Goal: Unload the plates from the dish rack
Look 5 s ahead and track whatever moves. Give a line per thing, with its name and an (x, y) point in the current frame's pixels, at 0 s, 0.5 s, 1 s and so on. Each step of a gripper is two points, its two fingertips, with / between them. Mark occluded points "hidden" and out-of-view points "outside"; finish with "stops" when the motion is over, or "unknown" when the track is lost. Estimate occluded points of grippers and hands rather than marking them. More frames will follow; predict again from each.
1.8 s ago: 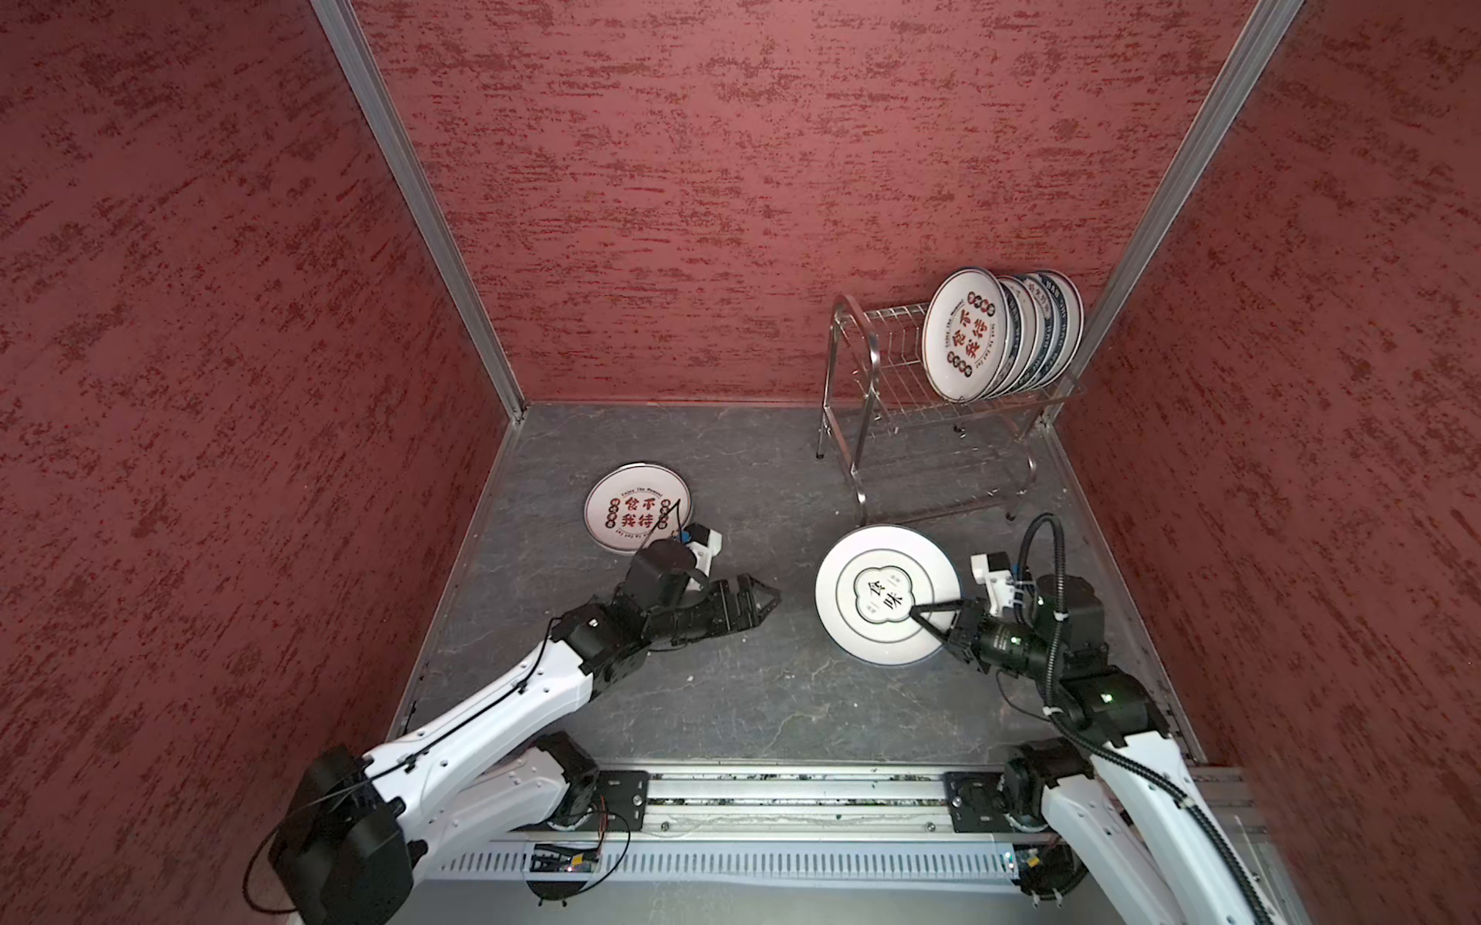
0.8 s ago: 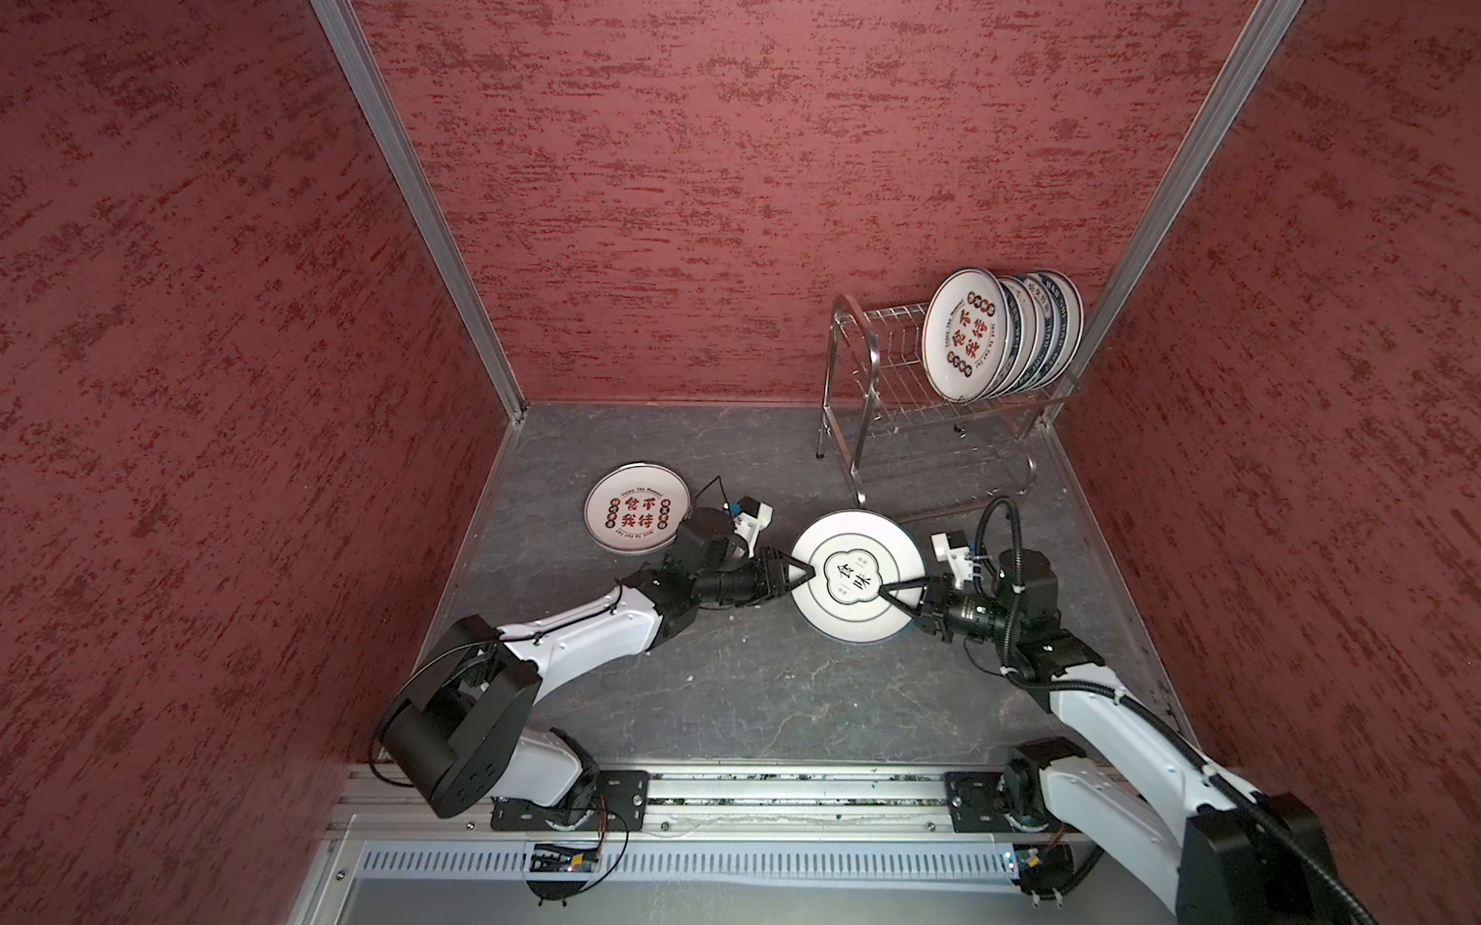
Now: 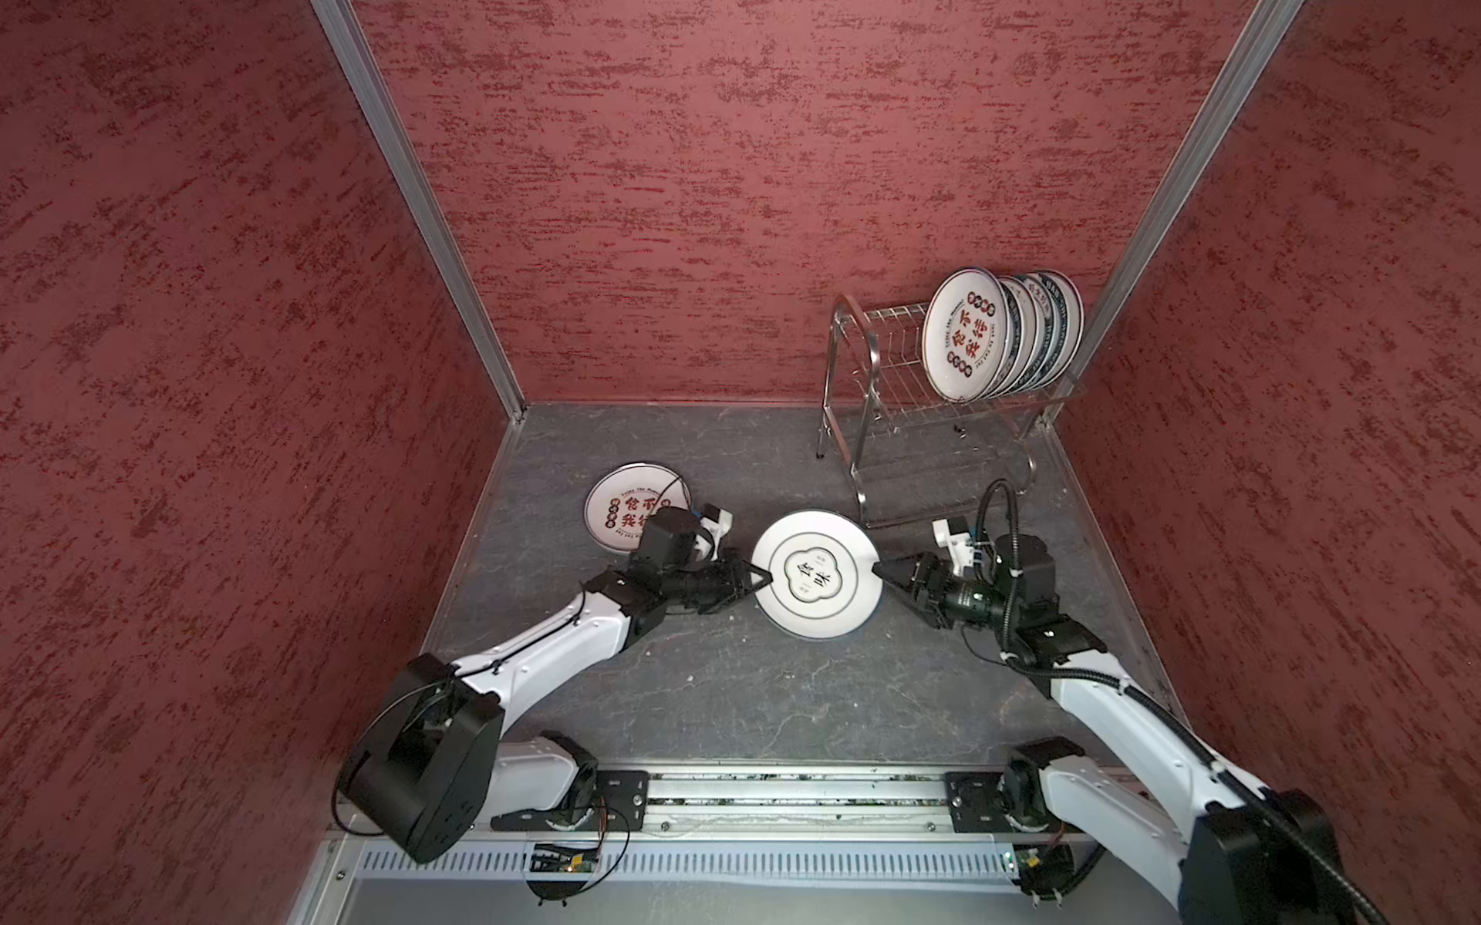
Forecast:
white plate with black emblem: (817, 573) (754, 547) (692, 521) (629, 495) stops
robot's left gripper: (770, 580)/(772, 579) (633, 536)/(634, 534) (604, 514)/(606, 512) (597, 514)/(598, 512) (594, 526)/(601, 515) (590, 535)/(611, 511) (589, 539)/(615, 514) (586, 534)/(621, 503) (562, 514)/(607, 476) (561, 548)/(612, 507) (565, 569)/(615, 527)
robot's right gripper: (872, 568)/(885, 588) (904, 574)/(946, 602) (923, 571)/(973, 598) (923, 560)/(971, 587) (920, 554)/(967, 581) (921, 551)/(968, 578) (925, 549)/(972, 575) (927, 550)/(975, 576) (988, 445)/(1048, 469) (991, 300)/(1057, 321) (969, 304)/(1032, 323)

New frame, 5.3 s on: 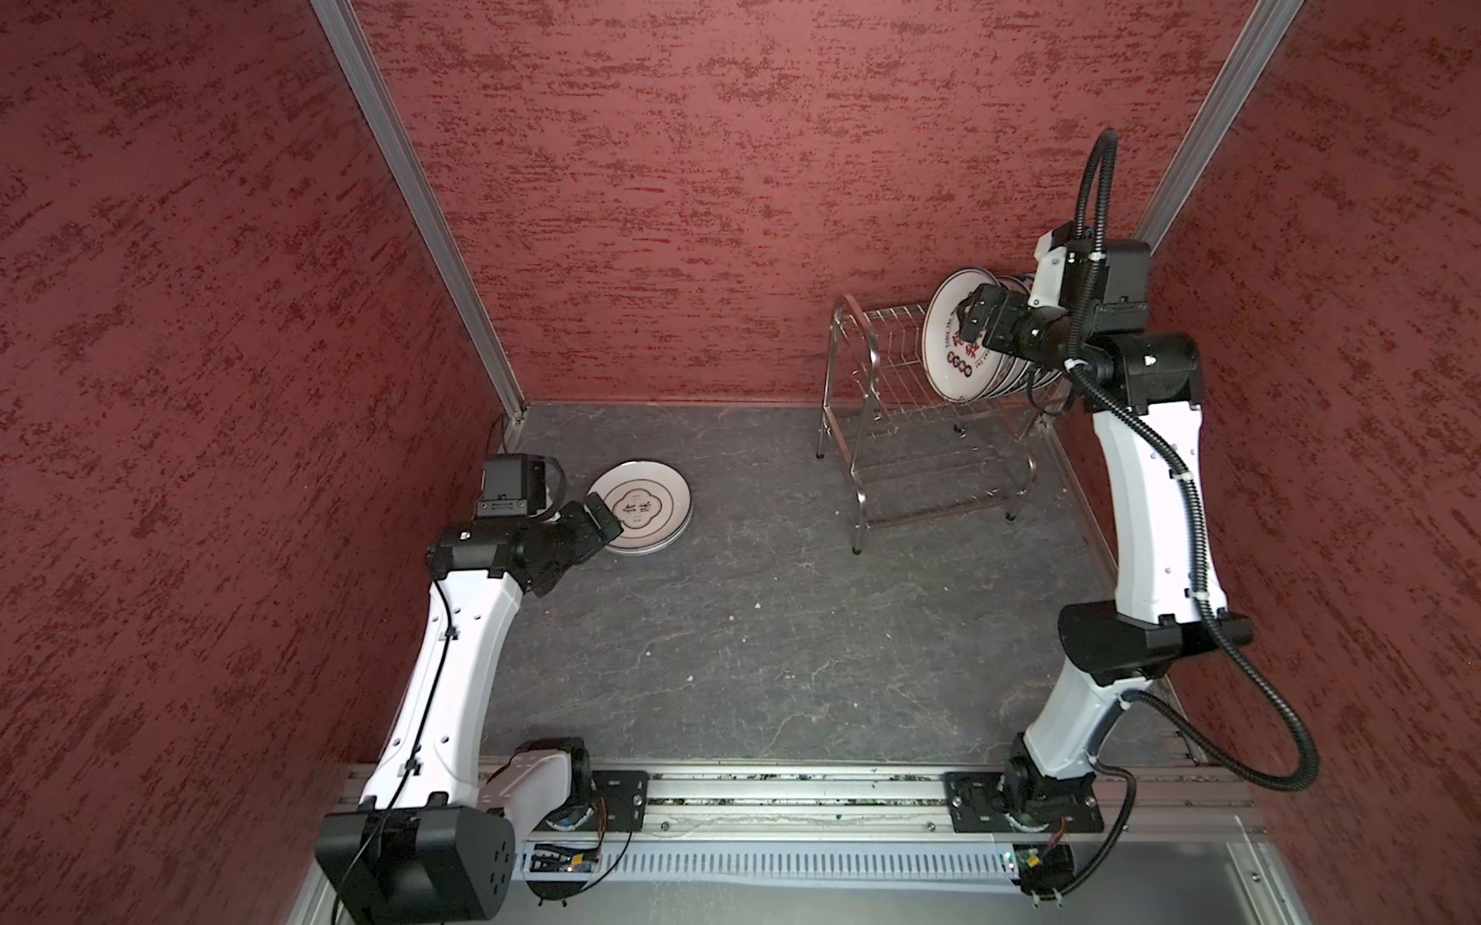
white plate with red characters: (965, 335) (965, 335) (965, 335) (965, 335) (965, 327) (981, 296) (1058, 306) (1085, 433) (988, 540) (893, 572) (863, 555)
robot's left gripper: (566, 563)/(616, 523) (566, 568)/(616, 528) (567, 569)/(616, 529) (562, 563)/(607, 521) (562, 565)/(607, 523) (571, 565)/(615, 525) (593, 561)/(642, 528) (626, 553)/(675, 528) (679, 569)/(727, 549) (728, 567)/(770, 549) (768, 552)/(801, 535)
robot's right gripper: (968, 307)/(1030, 325) (961, 322)/(1003, 335) (979, 331)/(996, 335) (995, 337)/(1002, 337) (999, 335)/(1003, 336) (1011, 297)/(1015, 298) (1089, 316)/(1094, 316) (1120, 464)/(1125, 466) (1007, 567)/(1010, 569) (924, 582)/(925, 583) (902, 561)/(903, 562)

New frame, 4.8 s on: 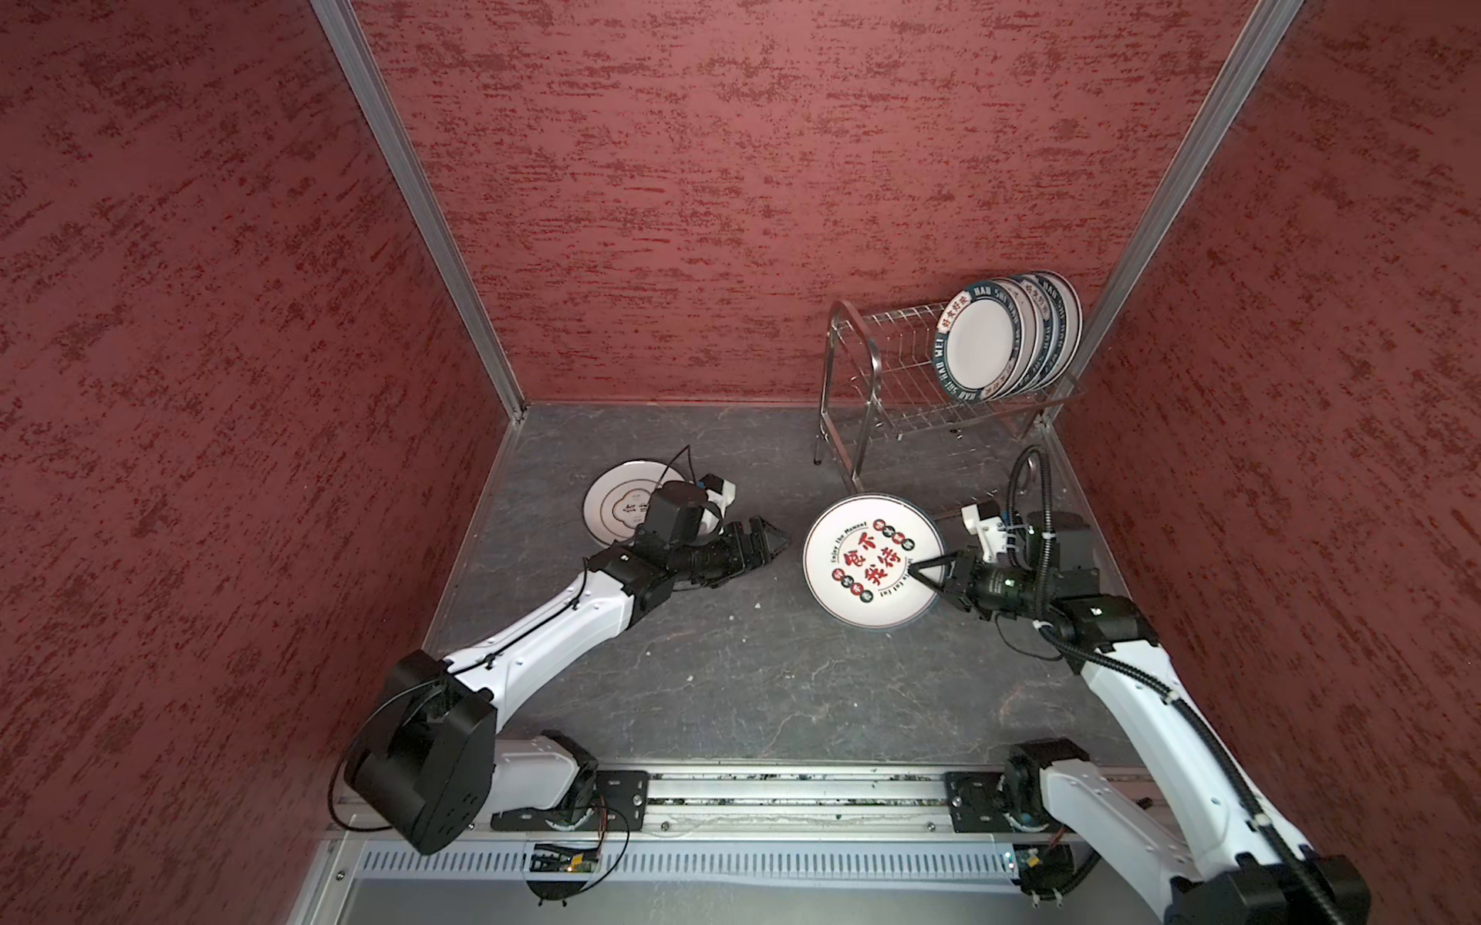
white plate with red characters: (872, 560) (852, 548) (842, 539) (842, 546) (794, 532) (685, 515) (637, 511) stops
robot's left gripper: (754, 559)/(791, 541) (789, 547)/(810, 533) (797, 545)/(802, 541) (799, 551)/(801, 550) (751, 541)/(753, 539) (645, 536)/(647, 534) (602, 528)/(603, 525) (596, 524)/(598, 521) (589, 523)/(594, 518) (588, 529)/(600, 513) (586, 529)/(607, 507)
robot's right gripper: (909, 570)/(911, 571) (887, 556)/(888, 557) (876, 546)/(877, 548) (868, 540)/(876, 550) (868, 535)/(890, 558) (916, 533)/(963, 560) (944, 547)/(999, 574) (944, 552)/(999, 577) (935, 555)/(989, 578) stops

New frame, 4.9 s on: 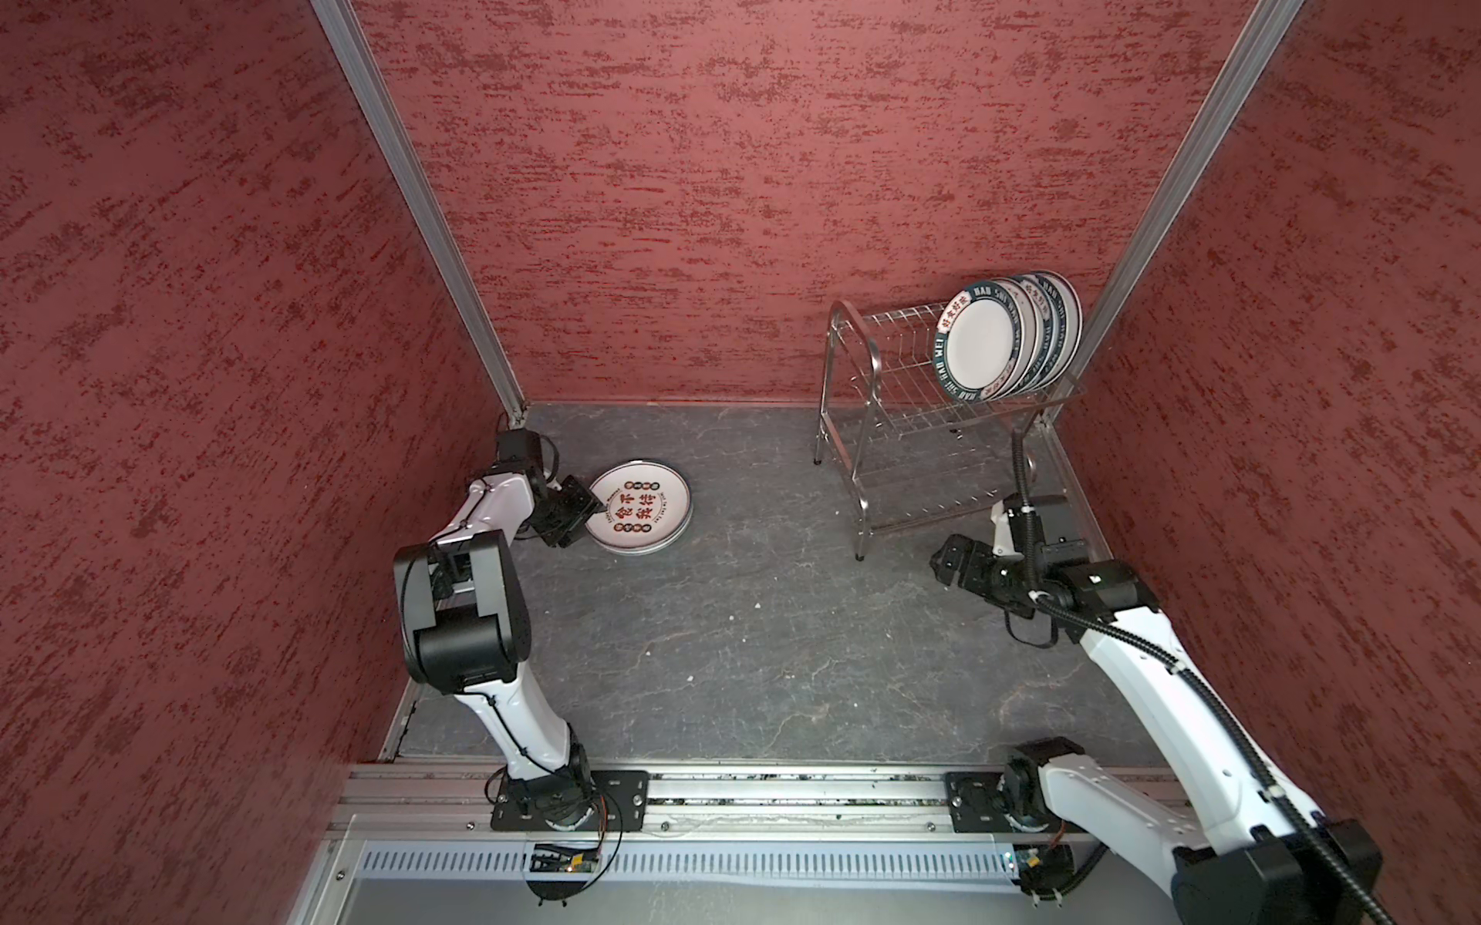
white plate with green rim: (979, 340) (979, 340) (979, 340) (979, 340) (979, 340) (979, 340) (978, 340) (977, 339) (979, 334) (984, 319) (1030, 293)
robot's left gripper: (586, 530)/(605, 509) (579, 535)/(617, 499) (550, 526)/(592, 484) (557, 560)/(602, 518) (574, 572)/(616, 529) (577, 573)/(619, 530) (582, 575)/(622, 532) (590, 572)/(630, 529) (596, 577)/(635, 534) stops
robot's right gripper: (932, 561)/(986, 584) (934, 566)/(989, 586) (981, 423)/(1045, 436) (966, 317)/(1029, 331) (979, 321)/(1039, 337) (974, 329)/(1029, 344) (979, 341)/(1014, 349) (977, 358)/(997, 362) (987, 359)/(993, 359) (993, 342)/(999, 342) (1029, 290)/(1035, 291)

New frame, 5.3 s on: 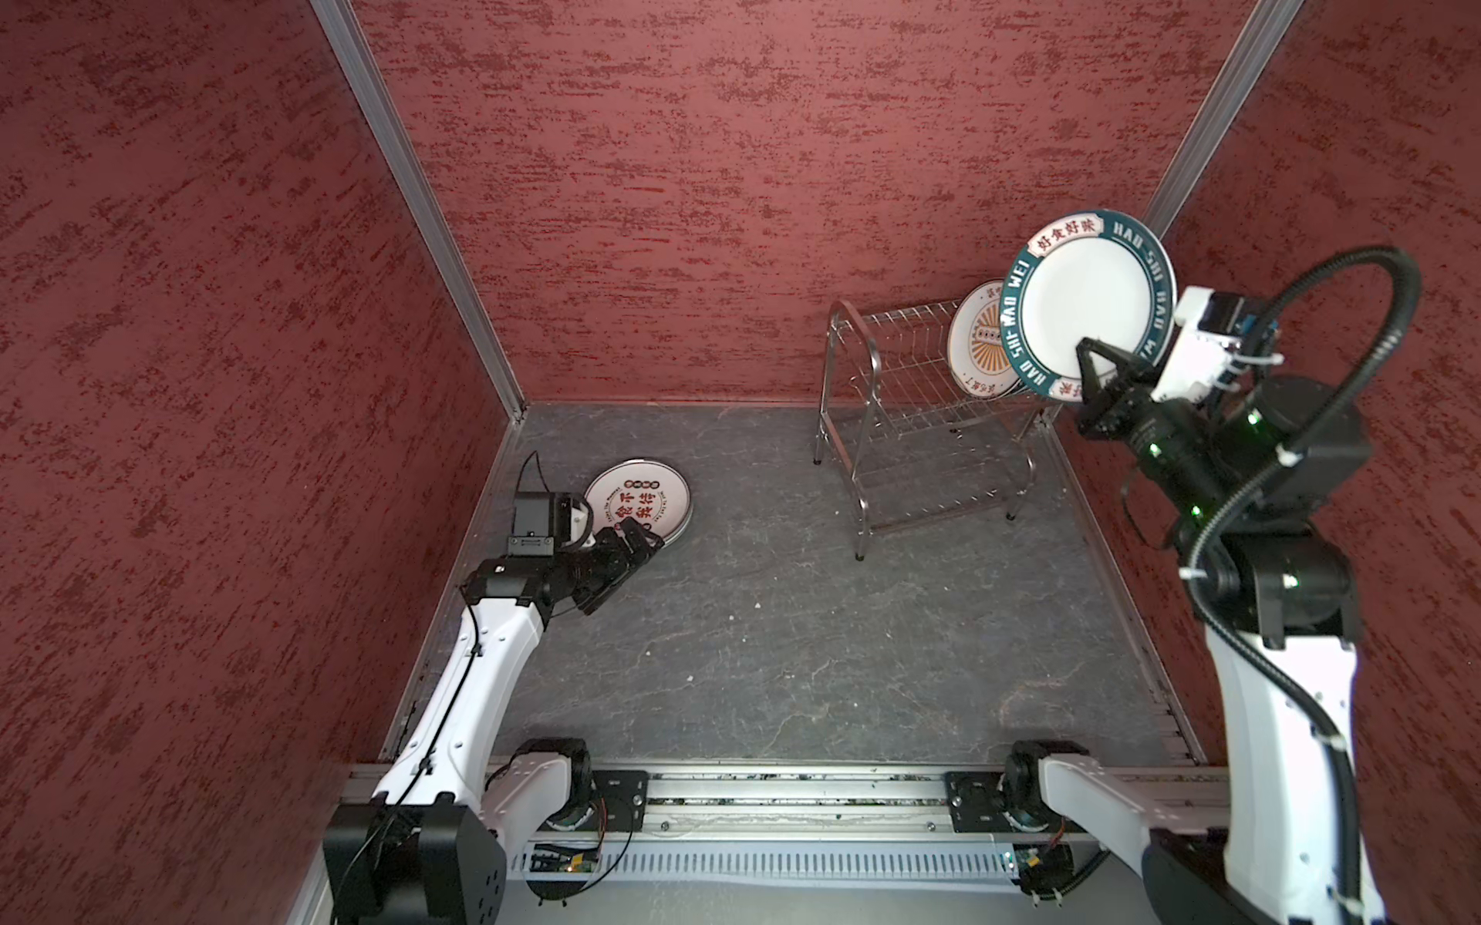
white plate with green rim: (1085, 305) (1071, 483) (978, 548) (915, 555) (891, 543) (877, 540) (875, 540) (835, 554) (768, 575) (713, 594) (703, 604)
robot's left gripper: (621, 580)/(661, 542) (668, 572)/(711, 544) (721, 575)/(766, 556) (753, 569)/(793, 553) (806, 551)/(837, 539) (824, 551)/(838, 545) (828, 547)/(832, 545) (820, 562)/(822, 561) (720, 576)/(722, 574) (673, 613)/(675, 611) (668, 621)/(671, 619)
robot's right gripper: (1086, 341)/(1093, 342) (1068, 511)/(1074, 513) (969, 578)/(973, 581) (919, 573)/(921, 575) (896, 563)/(897, 565) (882, 562)/(883, 565) (879, 557)/(881, 561) (873, 553)/(888, 574) (901, 534)/(940, 560) (953, 517)/(1011, 543) (955, 518)/(1013, 542)

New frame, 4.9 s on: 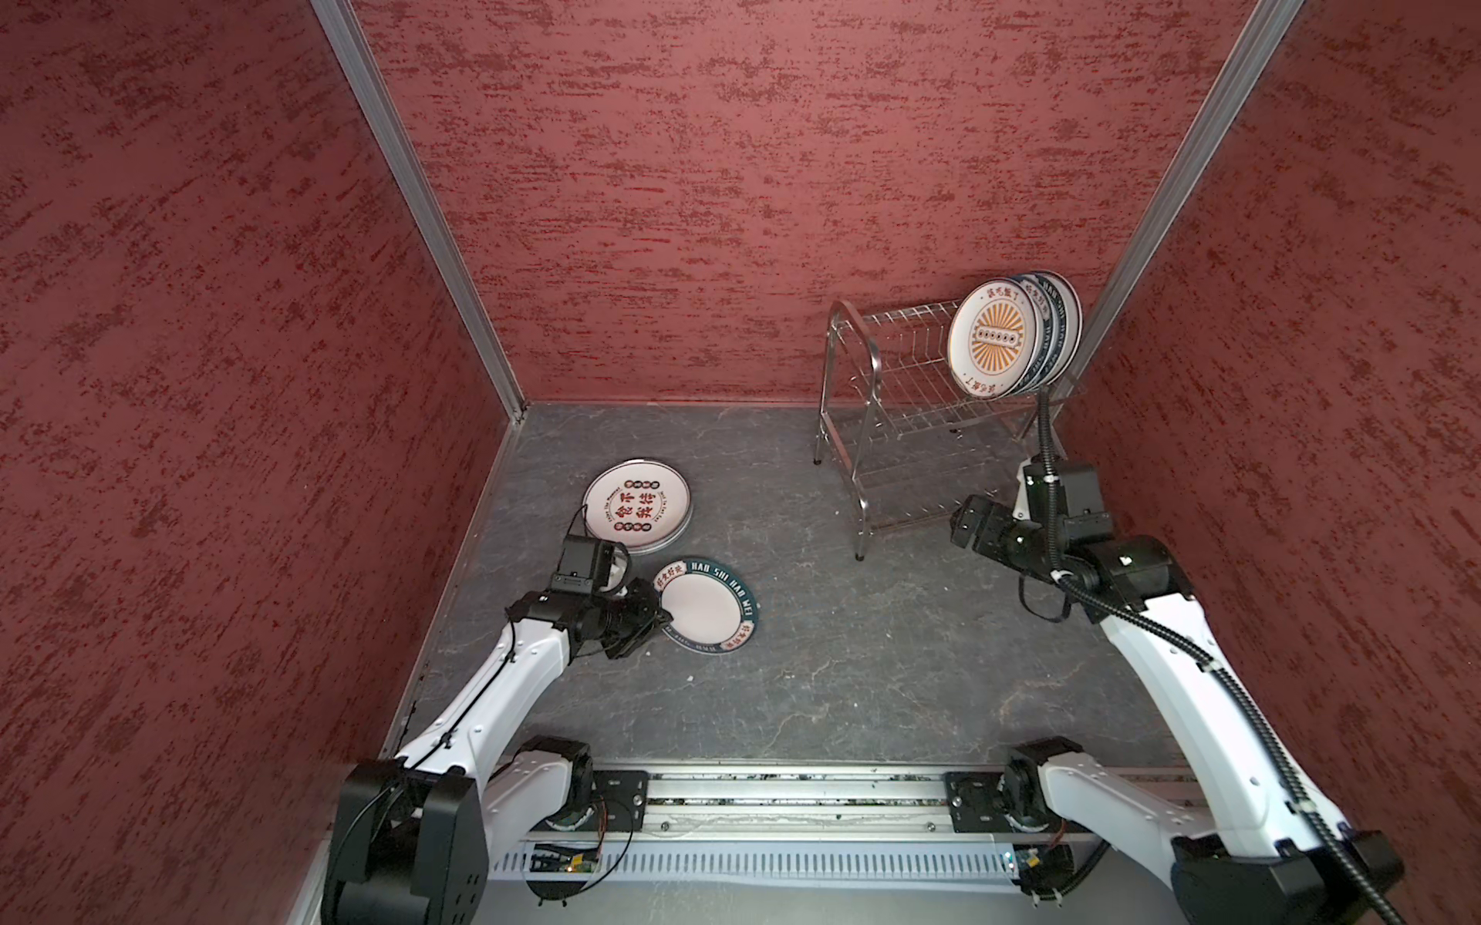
robot's left gripper: (668, 621)/(671, 618) (668, 623)/(670, 620) (661, 629)/(671, 620) (652, 643)/(673, 622) (639, 650)/(669, 619) (622, 646)/(661, 603) (617, 632)/(656, 588) (619, 624)/(657, 580) stops
robot's right gripper: (955, 518)/(1013, 542) (955, 518)/(1014, 541) (959, 517)/(1019, 540) (963, 505)/(1025, 526) (988, 430)/(1056, 448) (1019, 296)/(1087, 317) (1004, 307)/(1061, 329) (995, 319)/(1044, 339) (997, 338)/(1029, 349) (1004, 346)/(1023, 352) (1011, 348)/(1019, 350)

